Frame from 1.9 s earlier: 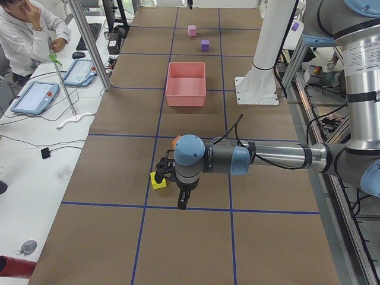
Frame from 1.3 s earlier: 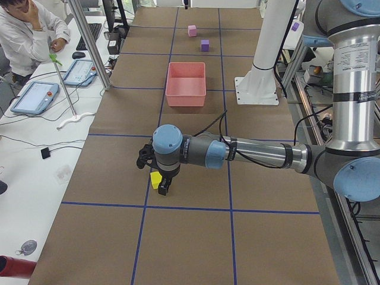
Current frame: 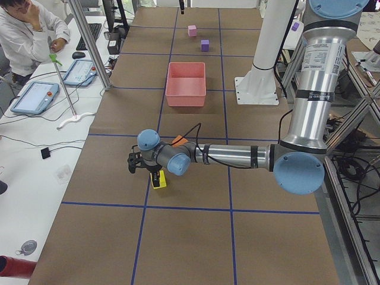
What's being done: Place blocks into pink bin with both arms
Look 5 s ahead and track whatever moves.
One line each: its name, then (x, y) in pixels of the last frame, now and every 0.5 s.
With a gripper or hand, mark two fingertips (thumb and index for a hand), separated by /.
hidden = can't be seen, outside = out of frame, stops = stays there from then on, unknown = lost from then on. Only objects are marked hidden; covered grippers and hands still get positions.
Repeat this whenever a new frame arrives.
yellow block: (158, 180) (158, 180) (157, 174) (156, 160) (158, 141) (171, 104) (181, 82) (184, 84) (186, 87) stops
robot's left gripper: (158, 184)/(157, 167) (157, 185)/(157, 169) (159, 189)/(159, 173) (158, 178)/(159, 168) (155, 144)/(156, 134) (172, 101)/(171, 93) (183, 84)/(181, 75) (181, 93)/(181, 82) (157, 133)/(164, 120) (147, 148)/(156, 134) (147, 149)/(156, 135)
robot's right gripper: (182, 13)/(181, 7) (182, 13)/(181, 8) (182, 13)/(181, 8) (182, 13)/(181, 8) (182, 14)/(181, 8) (182, 15)/(181, 10) (182, 17)/(181, 12) (186, 24)/(185, 19) (193, 33)/(192, 28) (200, 40)/(200, 35) (204, 44)/(204, 38)

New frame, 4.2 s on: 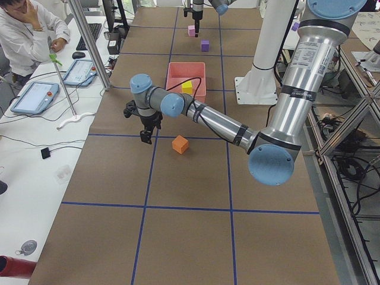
purple block: (205, 46) (205, 46) (205, 46) (204, 46) (196, 49) (188, 54) (182, 62) (181, 68) (181, 74) (181, 79) (181, 79)
hand on the left: (18, 13)/(27, 1) (19, 14)/(28, 2) (20, 14)/(28, 3) (20, 15)/(28, 4) (22, 13)/(23, 5) (23, 13)/(19, 7) (24, 14)/(19, 10) (22, 15)/(17, 12) (20, 16)/(15, 13) stops
robot's left gripper: (151, 142)/(159, 128) (147, 149)/(156, 135) (147, 149)/(156, 135) (148, 150)/(157, 136) (148, 151)/(157, 137) (148, 152)/(158, 138) (146, 153)/(155, 139) (158, 145)/(164, 131) (172, 142)/(179, 130) (172, 143)/(183, 134) (173, 149)/(185, 140)
robot's right gripper: (195, 36)/(195, 31) (202, 42)/(201, 36) (205, 46)/(205, 40) (205, 49)/(205, 43) (199, 52)/(198, 48) (186, 57)/(187, 54) (180, 63)/(182, 60) (179, 61)/(183, 55) (174, 45)/(175, 39) (174, 40)/(174, 34) (174, 40)/(174, 34)

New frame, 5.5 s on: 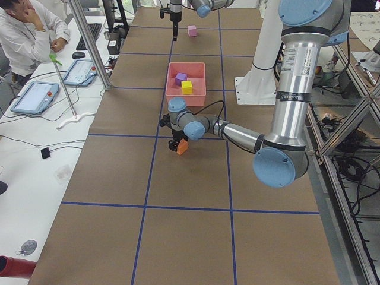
orange block: (180, 145) (184, 137) (183, 115) (179, 86) (185, 89) (188, 92) (190, 92) stops
robot's left gripper: (175, 151)/(185, 141) (183, 142)/(188, 134) (181, 118)/(185, 109) (180, 89)/(180, 80) (180, 85)/(180, 72) (175, 106)/(179, 92) (167, 132)/(175, 118) (167, 136)/(175, 122) stops
robot's right gripper: (174, 40)/(174, 34) (175, 40)/(174, 33) (176, 32)/(174, 26) (181, 25)/(178, 18) (189, 22)/(185, 17) (193, 22)/(190, 16) (191, 24)/(189, 19) (191, 26)/(189, 21) (191, 29)/(190, 24) (192, 31)/(191, 26) (191, 32)/(190, 29)

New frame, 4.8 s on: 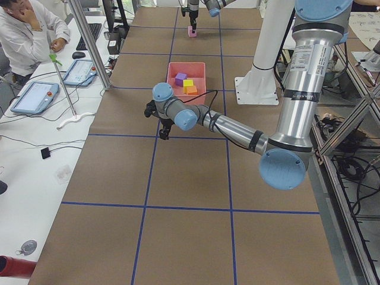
pink block: (192, 31) (183, 33) (178, 40) (179, 54) (180, 65) (181, 67) stops
hand on the left: (18, 15)/(11, 12) (18, 15)/(11, 12) (18, 15)/(11, 12) (18, 15)/(11, 12) (18, 15)/(11, 12) (18, 15)/(11, 12) (18, 15)/(11, 12) (18, 15)/(13, 12) (19, 15)/(14, 12) (21, 14)/(20, 10) (27, 13)/(28, 7)
robot's left gripper: (167, 138)/(175, 125) (167, 139)/(175, 125) (167, 140)/(175, 126) (167, 140)/(175, 127) (167, 141)/(175, 127) (167, 141)/(174, 127) (164, 151)/(171, 136) (157, 177)/(166, 160) (163, 198)/(169, 177) (171, 206)/(176, 184) (171, 208)/(176, 186)
robot's right gripper: (193, 32)/(191, 27) (185, 33)/(184, 30) (174, 38)/(174, 36) (173, 50)/(175, 48) (179, 59)/(183, 54) (183, 57)/(186, 51) (176, 44)/(178, 37) (173, 22)/(171, 15) (180, 6)/outside (186, 4)/outside (187, 4)/outside

